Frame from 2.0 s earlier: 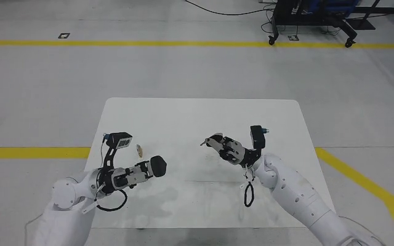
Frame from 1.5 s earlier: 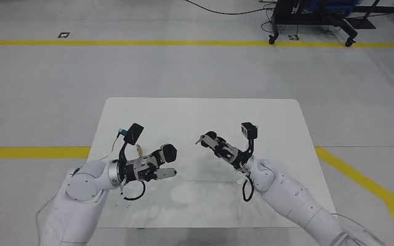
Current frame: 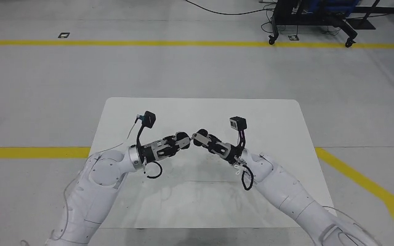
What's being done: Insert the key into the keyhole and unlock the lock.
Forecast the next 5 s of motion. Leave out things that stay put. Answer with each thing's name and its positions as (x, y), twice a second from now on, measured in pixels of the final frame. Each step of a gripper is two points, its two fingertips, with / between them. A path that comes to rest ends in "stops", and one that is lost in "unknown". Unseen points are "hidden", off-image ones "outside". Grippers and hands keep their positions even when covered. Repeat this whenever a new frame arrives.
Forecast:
small silver key: (192, 138) (188, 136) (175, 149) (190, 166) (194, 164) (205, 158) (210, 155) (214, 153) (217, 151) stops
robot's left gripper: (191, 139)/(191, 139) (184, 137)/(184, 138) (170, 157)/(171, 157) (189, 166)/(190, 167) (191, 166)/(191, 166) (188, 162)/(192, 169) (162, 146)/(182, 163) (125, 144)/(157, 150) (130, 148)/(150, 150) (135, 148)/(146, 149) (142, 149)/(142, 149)
robot's right gripper: (195, 135)/(195, 135) (202, 141)/(195, 133) (197, 160)/(202, 146) (191, 171)/(193, 162) (192, 165)/(192, 165) (199, 161)/(199, 161) (217, 150)/(217, 150) stops

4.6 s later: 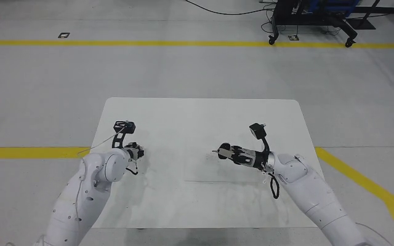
small silver key: (217, 151) (217, 151) (217, 151) (217, 151) (217, 151) (217, 151) (212, 148) (206, 145) (194, 157) (191, 143) (190, 154)
brass padlock: (140, 151) (141, 151) (143, 151) (145, 151) (153, 151) (162, 152) (171, 148) (180, 141) (185, 143) (184, 148) (183, 145)
robot's left gripper: (137, 148)/(144, 149) (142, 150)/(143, 150) (138, 151)/(153, 152) (145, 149)/(146, 149) (152, 149)/(153, 149) (161, 145)/(161, 146) (178, 146)/(178, 146) (178, 135)/(178, 135) (185, 135)/(184, 135) (185, 141)/(185, 141) (185, 143)/(184, 143)
robot's right gripper: (217, 150)/(217, 150) (217, 150)/(217, 150) (217, 150)/(217, 150) (217, 150)/(217, 150) (217, 150)/(217, 150) (217, 150)/(217, 150) (214, 145)/(214, 145) (207, 144)/(207, 143) (195, 156)/(195, 155) (192, 143)/(192, 143) (196, 136)/(196, 136)

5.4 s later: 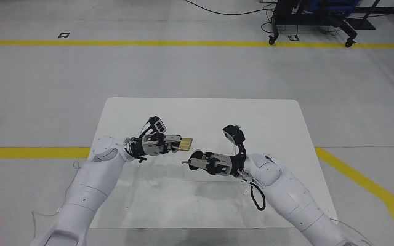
small silver key: (187, 162) (187, 145) (203, 130) (201, 133) (198, 136) (199, 140) (202, 142) (212, 142) (204, 145) (200, 143) (196, 141)
brass padlock: (183, 143) (184, 140) (179, 145) (185, 162) (188, 169) (186, 168) (185, 161) (181, 140) (180, 138) (181, 135) (182, 133)
robot's left gripper: (182, 139)/(181, 138) (187, 145)/(186, 145) (185, 152)/(185, 151) (188, 170)/(189, 170) (188, 168)/(188, 169) (187, 163)/(188, 163) (186, 153)/(186, 153) (183, 136)/(183, 135) (183, 131)/(183, 131) (185, 129)/(185, 129) (184, 127)/(184, 127)
robot's right gripper: (189, 161)/(189, 161) (188, 143)/(188, 143) (204, 129)/(204, 129) (200, 132)/(199, 132) (191, 145)/(191, 145) (193, 151)/(193, 151) (201, 139)/(201, 139) (214, 140)/(214, 140) (203, 145)/(203, 145) (199, 144)/(199, 144) (198, 140)/(198, 140)

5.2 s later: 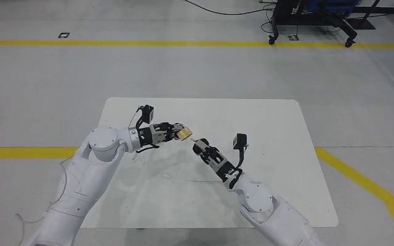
small silver key: (195, 141) (193, 141) (192, 142) (190, 142) (191, 139) (191, 137) (190, 137) (191, 136) (193, 137) (191, 137) (185, 133)
robot's left gripper: (184, 127)/(184, 127) (184, 128)/(185, 128) (184, 127)/(184, 127) (184, 128)/(184, 128) (184, 128)/(184, 128) (184, 127)/(184, 127) (184, 127)/(184, 127) (183, 125)/(183, 124) (192, 134)/(192, 134) (192, 132)/(192, 132) (189, 124)/(189, 124)
robot's right gripper: (196, 140)/(196, 140) (194, 140)/(194, 140) (193, 140)/(193, 141) (192, 140)/(192, 140) (194, 136)/(194, 136) (191, 135)/(192, 136) (190, 134)/(190, 134) (208, 129)/(208, 140) (214, 139)/(203, 140) (195, 130)/(195, 130) (195, 130)/(194, 131)

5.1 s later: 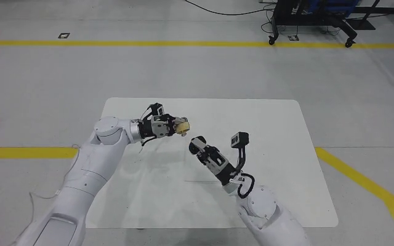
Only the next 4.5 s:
small silver key: (183, 132) (182, 134) (183, 134) (187, 132) (191, 131) (195, 133) (195, 150) (196, 161) stops
brass padlock: (182, 125) (181, 125) (182, 126) (183, 125) (185, 123) (187, 126) (191, 142) (194, 152) (197, 154) (197, 154)
robot's left gripper: (188, 121)/(188, 120) (187, 120)/(187, 120) (187, 121)/(187, 121) (188, 121)/(188, 121) (188, 119)/(188, 119) (183, 116)/(183, 116) (187, 129)/(187, 129) (201, 150)/(201, 150) (202, 150)/(202, 150) (181, 143)/(206, 143)
robot's right gripper: (192, 137)/(191, 139) (186, 138)/(182, 145) (184, 131)/(180, 138) (186, 131)/(185, 132) (193, 129)/(193, 129) (203, 129)/(199, 133) (275, 125)/(243, 139) stops

